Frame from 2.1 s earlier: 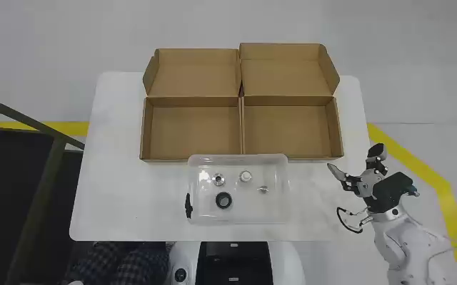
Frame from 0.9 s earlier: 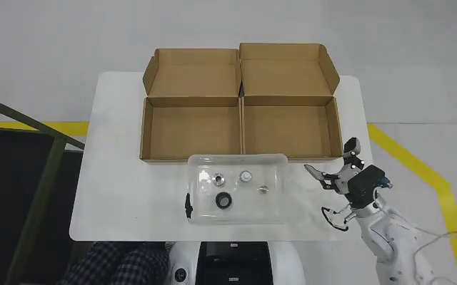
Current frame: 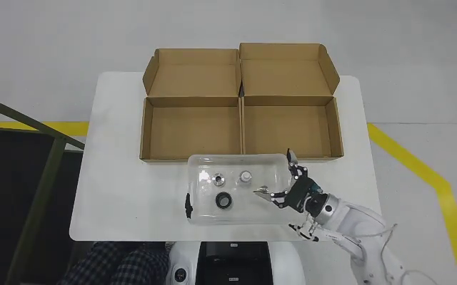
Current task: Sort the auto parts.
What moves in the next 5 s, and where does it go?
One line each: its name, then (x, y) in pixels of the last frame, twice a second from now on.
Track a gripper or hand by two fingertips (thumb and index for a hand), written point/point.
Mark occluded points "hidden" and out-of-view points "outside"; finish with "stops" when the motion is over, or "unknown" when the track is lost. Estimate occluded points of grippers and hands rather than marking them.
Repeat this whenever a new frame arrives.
white spray bottle: (245, 177) (245, 177) (245, 177) (245, 177) (243, 180) (253, 165) (283, 144) (293, 134) (285, 130) (279, 123) (271, 121)
robot's right gripper: (253, 194)/(283, 150) (235, 205)/(257, 161) (235, 202)/(255, 160) (238, 187)/(247, 168) (236, 185)/(242, 172) (248, 171)/(255, 155) (284, 142)/(290, 128) (292, 139)/(298, 125) (276, 131)/(285, 120) (273, 121)/(283, 113) (264, 120)/(274, 114)

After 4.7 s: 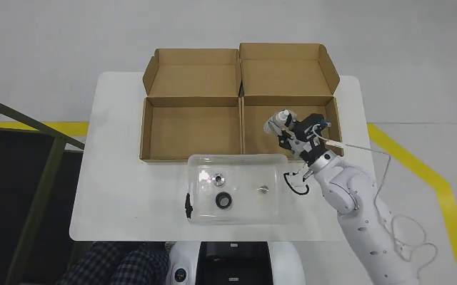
white spray bottle: (276, 122) (267, 120) (262, 125) stops
robot's right gripper: (269, 121)/(280, 114) (260, 121)/(270, 114) (255, 126)/(265, 118) (249, 134)/(278, 112) (251, 156)/(284, 116) (244, 203)/(264, 153) (251, 215)/(264, 166) (256, 206)/(269, 162) (260, 199)/(269, 168) (260, 196)/(263, 178) (259, 193)/(260, 187)

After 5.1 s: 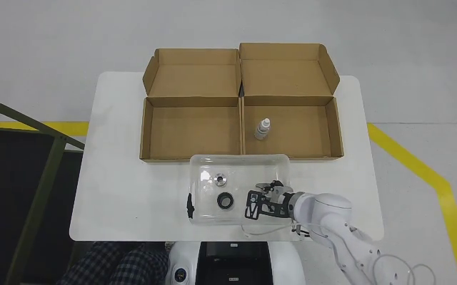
small yellowish silver-capped bottle: (264, 190) (253, 187) (256, 157) (261, 142) (280, 124) (280, 125) (268, 135) (275, 134) (281, 132) stops
robot's right gripper: (259, 193)/(260, 187) (248, 191)/(249, 183) (251, 160)/(255, 152) (258, 146)/(264, 136) (278, 127)/(285, 117) (278, 128)/(285, 119) (267, 137)/(272, 129) (275, 141)/(280, 135) (283, 130)/(288, 126) (280, 131)/(285, 126) (277, 132)/(281, 128)

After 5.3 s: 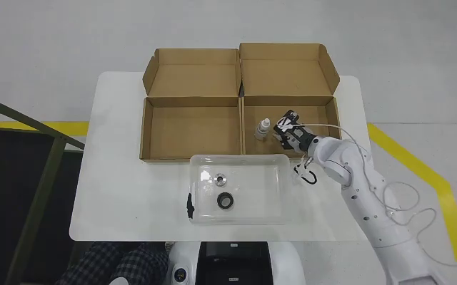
black cylindrical sleeve: (225, 200) (225, 200) (225, 200) (225, 200) (225, 200) (225, 200) (225, 201) (223, 199) (227, 192) (232, 184) (240, 174)
robot's right gripper: (272, 135)/(284, 122) (273, 136)/(288, 118) (260, 174)/(275, 143) (240, 212)/(247, 178) (231, 218)/(234, 185) (224, 220)/(225, 187) (222, 213)/(222, 188) (221, 211)/(221, 190) (221, 209)/(222, 187) (228, 192)/(231, 168) (241, 176)/(247, 150)

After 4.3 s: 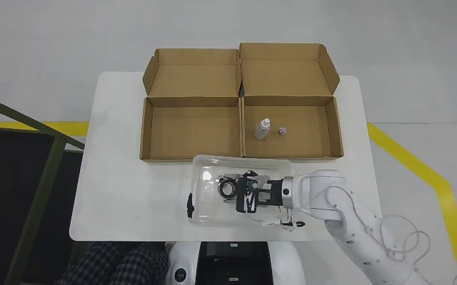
black cylindrical sleeve: (228, 188) (237, 178) (245, 168) (244, 161) (230, 147) (226, 134) (224, 132) (224, 134) (224, 135) stops
white VR controller: hidden hidden hidden hidden (40, 283) (52, 276) (61, 271) (62, 270) (59, 271) hidden hidden
human hand: outside outside outside outside (59, 281)/(25, 284) (71, 271)/(34, 284) (78, 264)/(43, 279) (79, 262)/(44, 277) (77, 263)/(42, 279) outside outside
robot's right gripper: (224, 200)/(226, 177) (236, 181)/(241, 155) (245, 174)/(251, 147) (236, 175)/(242, 150) (220, 161)/(228, 138) (218, 143)/(228, 125) (217, 140)/(227, 123) (218, 142)/(227, 126) (217, 143)/(228, 125) (210, 145)/(220, 123) (207, 189)/(214, 163)

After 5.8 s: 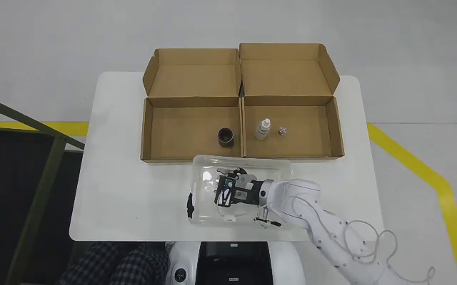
silver metal flange: hidden hidden (220, 181) (217, 180) (224, 167) (242, 151) (261, 139) (258, 137) (236, 142) (226, 132) (221, 122)
robot's right gripper: (215, 192)/(220, 169) (217, 194)/(223, 168) (216, 187)/(219, 176) (211, 186)/(214, 174) (215, 174)/(219, 160) (237, 153)/(244, 137) (257, 141)/(265, 125) (249, 143)/(257, 128) (226, 151)/(232, 138) (215, 139)/(222, 127) (215, 123)/(222, 112)

